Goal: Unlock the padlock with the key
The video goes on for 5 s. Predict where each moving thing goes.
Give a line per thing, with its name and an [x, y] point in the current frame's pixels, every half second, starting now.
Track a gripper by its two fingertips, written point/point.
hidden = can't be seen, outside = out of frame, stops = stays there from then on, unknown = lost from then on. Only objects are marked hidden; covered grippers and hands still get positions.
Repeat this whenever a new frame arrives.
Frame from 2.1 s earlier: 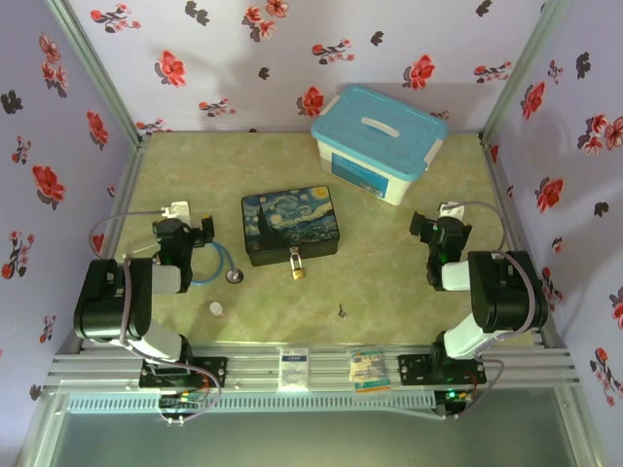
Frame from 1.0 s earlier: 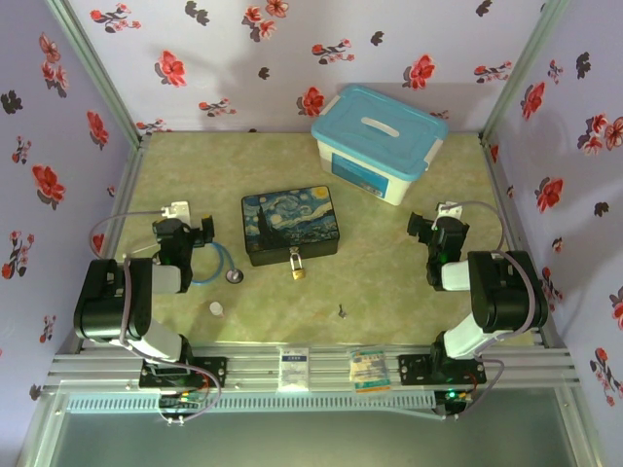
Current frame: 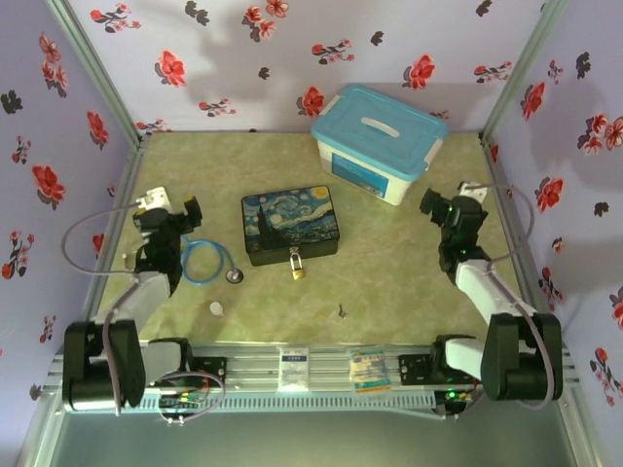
small metal key: [342, 311] [342, 311] [342, 311] hidden hidden hidden hidden hidden [346, 294] [329, 296] [323, 295]
robot's left gripper: [151, 209]/[186, 199] [183, 227]/[208, 211] [251, 263]/[279, 257] [270, 279]/[300, 275] [272, 279]/[302, 275] [273, 278]/[302, 274] [275, 278]/[304, 274] [282, 281]/[311, 278] [310, 281]/[333, 275] [312, 284]/[330, 279] [319, 283]/[325, 282]
robot's right gripper: [436, 193]/[469, 207] [391, 227]/[420, 239] [353, 296]/[370, 296] [337, 311]/[351, 308] [335, 315]/[346, 312] [337, 314]/[346, 313] [343, 315]/[346, 314] [355, 310]/[356, 310] [348, 300]/[348, 300] [330, 302]/[330, 302] [325, 301]/[326, 300]

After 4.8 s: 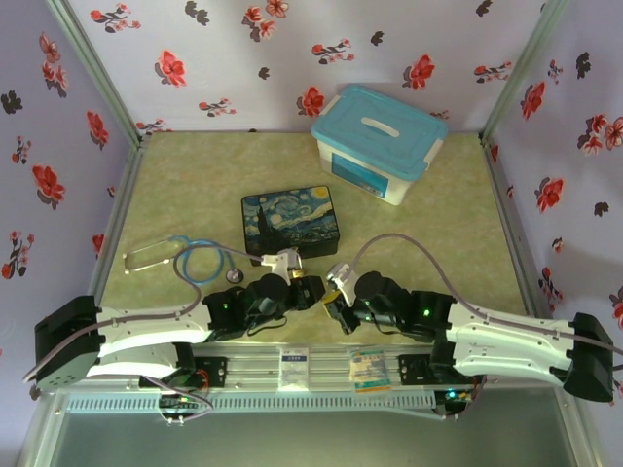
small metal key: [322, 295] [324, 295] [316, 281] [308, 271] [308, 270] [308, 270] stops
robot's left gripper: [317, 283]/[325, 281] [326, 283]/[327, 283] [316, 271]/[316, 271] [311, 256]/[311, 256] [311, 251]/[311, 251] [311, 251]/[311, 251] [311, 250]/[311, 250] [310, 247]/[311, 248] [307, 249]/[308, 249] [305, 248]/[305, 248] [277, 248]/[292, 248]
robot's right gripper: [326, 301]/[326, 301] [326, 300]/[327, 300] [321, 282]/[345, 266] [311, 270]/[318, 264] [312, 269]/[313, 265] stops

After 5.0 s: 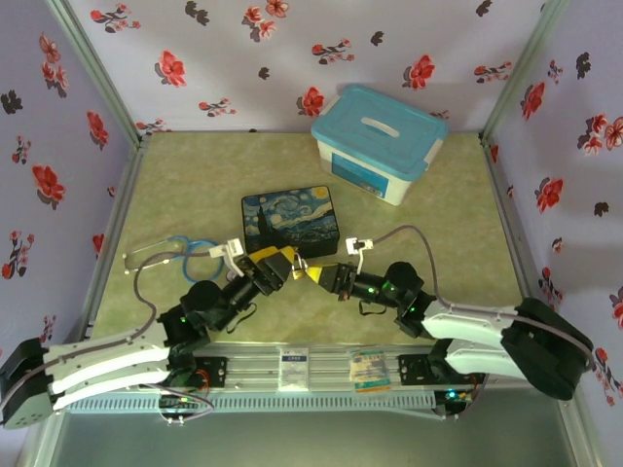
small metal key: [305, 267] [335, 269] [340, 279] [339, 277] [337, 279] [333, 283] [323, 286] [313, 286] [313, 283] [311, 280] [312, 276]
robot's left gripper: [276, 248]/[291, 248] [269, 268]/[297, 262] [280, 273]/[307, 270] [293, 272]/[312, 272] [298, 272]/[306, 272] [300, 271]/[303, 271] stops
robot's right gripper: [311, 269]/[311, 269] [339, 273]/[340, 273] [344, 282]/[344, 282] [344, 282]/[344, 282] [343, 283]/[343, 283] [337, 286]/[338, 286] [325, 290]/[326, 290] [316, 289]/[316, 289] [316, 285]/[317, 285] [316, 283]/[316, 283] [316, 279]/[316, 279]

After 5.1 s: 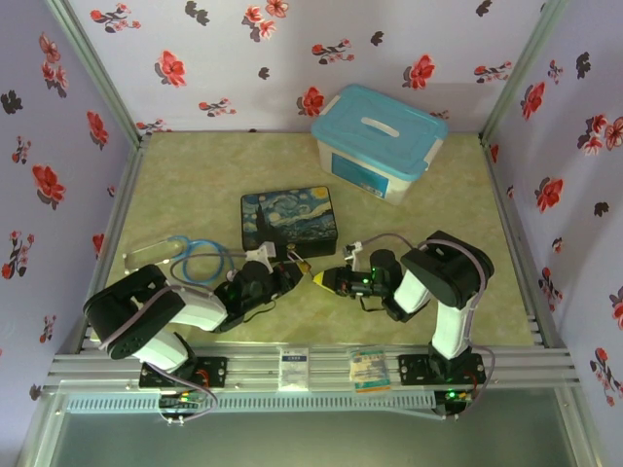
small metal key: [312, 275] [313, 275] [313, 276] [312, 273] [312, 270] [310, 269] [309, 268] stops
robot's right gripper: [316, 279]/[316, 279] [317, 276]/[317, 277] [317, 278]/[317, 279] [315, 276]/[316, 277] [317, 271]/[317, 271] [313, 269]/[314, 270] stops

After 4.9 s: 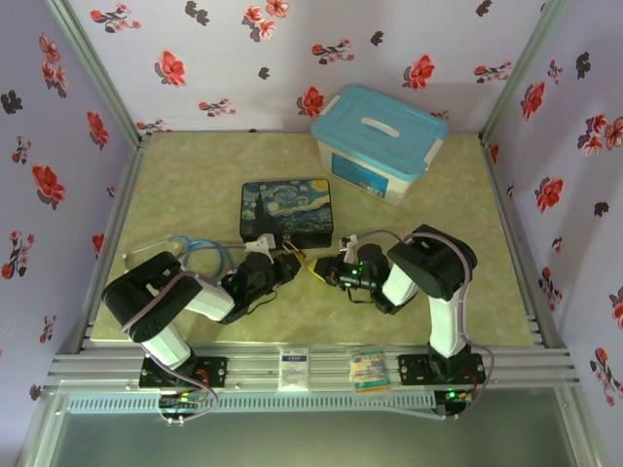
small metal key: [307, 264] [310, 264] [314, 264] [315, 265] [319, 270] [324, 278] [324, 279] [321, 278] [321, 276] [320, 272] [318, 268]
brass padlock: [295, 253] [298, 254] [301, 255] [303, 256] [307, 260] [311, 266] [311, 267] [311, 266] [311, 265] [310, 262] [309, 258]
Starry Night tin box: [286, 215] [288, 216] [289, 217] [291, 219] [293, 222] [297, 226] stops
robot's left gripper: [299, 258]/[300, 258] [303, 255]/[303, 255] [305, 259]/[306, 258] [309, 262]/[309, 262] [311, 266]/[312, 265] [316, 272]/[317, 272] [312, 274]/[317, 270] [315, 268]/[318, 266] [316, 267]/[318, 266] [315, 266]/[317, 264] [313, 261]/[315, 259]
robot's right gripper: [309, 267]/[310, 267] [314, 262]/[314, 262] [317, 265]/[317, 265] [317, 266]/[318, 266] [321, 269]/[322, 269] [326, 274]/[327, 274] [326, 280]/[326, 280] [323, 279]/[324, 279] [323, 278]/[330, 281] [318, 277]/[320, 279] [318, 271]/[319, 272]

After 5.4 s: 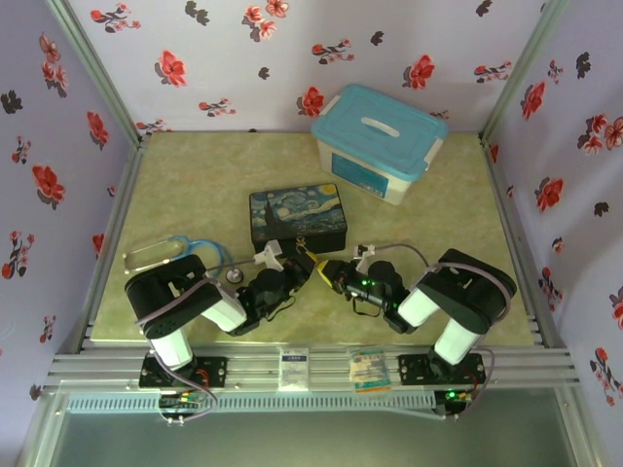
robot's left gripper: [313, 257]/[315, 255] [310, 256]/[312, 254] [311, 253]/[313, 251] [309, 270]/[315, 264] [305, 271]/[308, 268] [309, 265]/[316, 258] [313, 256]/[314, 255] [312, 257]/[313, 256] [314, 258]/[315, 258] stops
robot's right gripper: [319, 265]/[320, 267] [317, 264]/[317, 265] [319, 260]/[319, 261] [321, 263]/[321, 264] [322, 263]/[321, 264] [320, 266]/[320, 267] [319, 266]/[319, 268] [319, 270]/[323, 273] [324, 275]/[332, 273] [323, 275]/[329, 272] [325, 275]/[325, 275]

